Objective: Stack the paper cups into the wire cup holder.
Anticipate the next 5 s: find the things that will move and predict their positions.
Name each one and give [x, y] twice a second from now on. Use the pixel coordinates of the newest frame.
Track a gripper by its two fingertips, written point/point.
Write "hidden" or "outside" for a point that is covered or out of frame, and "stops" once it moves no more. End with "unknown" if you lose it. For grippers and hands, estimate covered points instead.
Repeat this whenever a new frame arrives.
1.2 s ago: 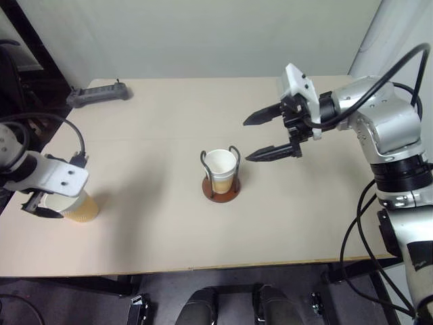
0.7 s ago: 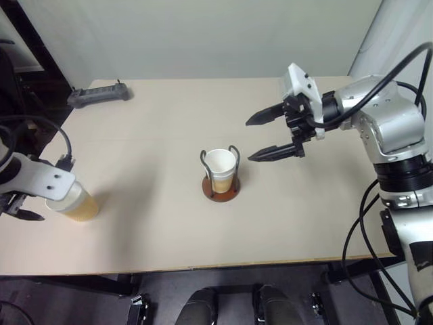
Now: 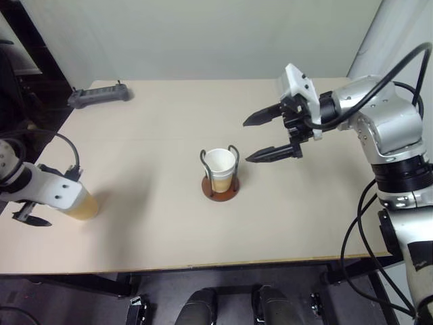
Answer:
tan and white paper cup: [73, 202] [86, 190] [105, 173] [132, 153] [152, 140] [170, 133] [191, 124] [222, 113] [227, 123] [227, 127] [225, 136]
left gripper: [52, 225]/[73, 189] [72, 207]/[88, 180] [94, 185]/[106, 164] [123, 164]/[132, 142] [145, 152]/[152, 130] [166, 145]/[170, 123] [190, 137]/[192, 114] [218, 128]/[221, 105] [220, 137]/[227, 114] [220, 142]/[229, 118] [216, 149]/[227, 126]
right gripper: [245, 160]/[243, 125] [245, 160]/[242, 126] [247, 160]/[245, 126] [252, 160]/[251, 127] [260, 158]/[260, 126] [274, 151]/[274, 120] [285, 146]/[286, 115] [291, 148]/[291, 119] [297, 149]/[295, 119] [303, 152]/[300, 122] [303, 154]/[300, 125]

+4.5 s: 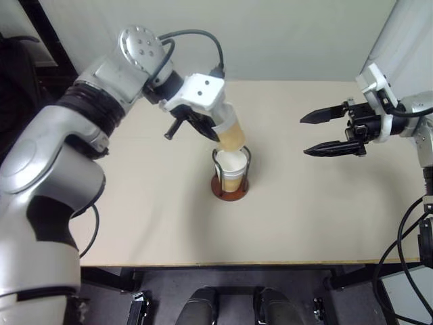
tan and white paper cup: [227, 127] [225, 136] [223, 144] [226, 146] [223, 144] [229, 165] [221, 166] stops
left gripper: [220, 142]/[229, 118] [216, 149]/[227, 126] [214, 156]/[227, 133] [216, 158]/[231, 135] [213, 155]/[229, 133] [214, 162]/[235, 137] [196, 105]/[182, 83] [129, 137]/[104, 132] [147, 146]/[124, 142] [157, 153]/[135, 147] [166, 156]/[145, 148]
right gripper: [303, 152]/[300, 122] [303, 154]/[300, 125] [303, 156]/[300, 127] [304, 156]/[300, 127] [304, 157]/[300, 128] [304, 157]/[302, 128] [309, 154]/[314, 130] [318, 147]/[334, 134] [314, 149]/[333, 139] [313, 150]/[335, 141] [315, 148]/[337, 140]

